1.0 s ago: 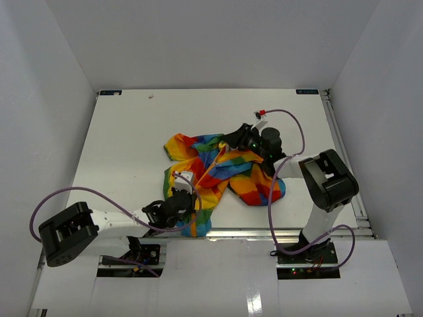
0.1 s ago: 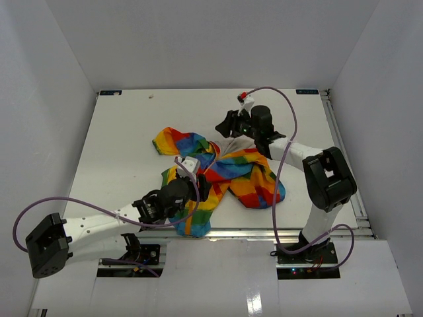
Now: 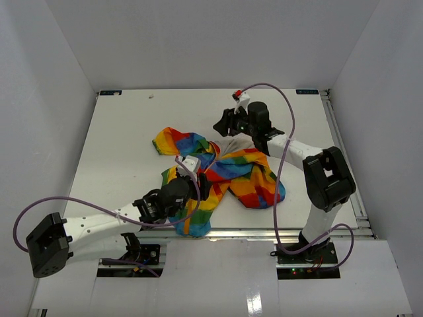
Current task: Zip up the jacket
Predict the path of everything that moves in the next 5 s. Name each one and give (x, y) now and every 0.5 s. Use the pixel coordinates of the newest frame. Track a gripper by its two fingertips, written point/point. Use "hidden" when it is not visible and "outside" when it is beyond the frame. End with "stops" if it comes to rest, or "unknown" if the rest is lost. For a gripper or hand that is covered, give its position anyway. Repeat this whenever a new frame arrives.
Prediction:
rainbow striped jacket: (217, 180) (217, 180) (217, 180) (216, 179) (217, 180) (218, 172) (215, 166) (211, 172) (211, 172) (212, 173) (215, 178)
robot's left gripper: (199, 177)/(212, 181) (199, 176)/(210, 179) (206, 180)/(206, 180) (205, 179)/(205, 179) (207, 179)/(207, 179) (211, 166)/(211, 166) (210, 184)/(210, 184) (202, 197)/(202, 197) stops
robot's right gripper: (213, 126)/(221, 123) (209, 144)/(215, 139) (210, 148)/(216, 142) (211, 139)/(211, 139) (234, 138)/(234, 138) (233, 120)/(233, 120) (253, 157)/(253, 157) (249, 141)/(259, 142) (240, 147)/(251, 147) (253, 146)/(253, 146) (262, 165)/(266, 166)

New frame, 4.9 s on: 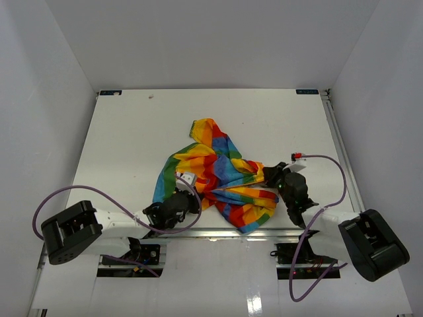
rainbow striped jacket: (214, 178) (216, 178) (216, 178) (216, 177) (216, 177) (216, 177) (216, 177) (211, 176) (210, 173) (213, 166) (217, 157)
robot's left gripper: (202, 194)/(202, 194) (203, 197)/(203, 197) (204, 195)/(204, 195) (205, 196)/(205, 196) (205, 196)/(205, 196) (205, 196)/(205, 196) (202, 194)/(202, 194) (196, 190)/(196, 190) (196, 183)/(196, 183) (201, 155)/(201, 155) (199, 154)/(218, 161)
robot's right gripper: (265, 167)/(265, 167) (260, 155)/(267, 155) (218, 185)/(225, 182) (217, 189)/(223, 186) (223, 190)/(227, 188) (226, 188)/(226, 188) (235, 183)/(235, 183) (268, 170)/(268, 170) (268, 166)/(268, 166) (266, 137)/(266, 137) (251, 136)/(273, 134)

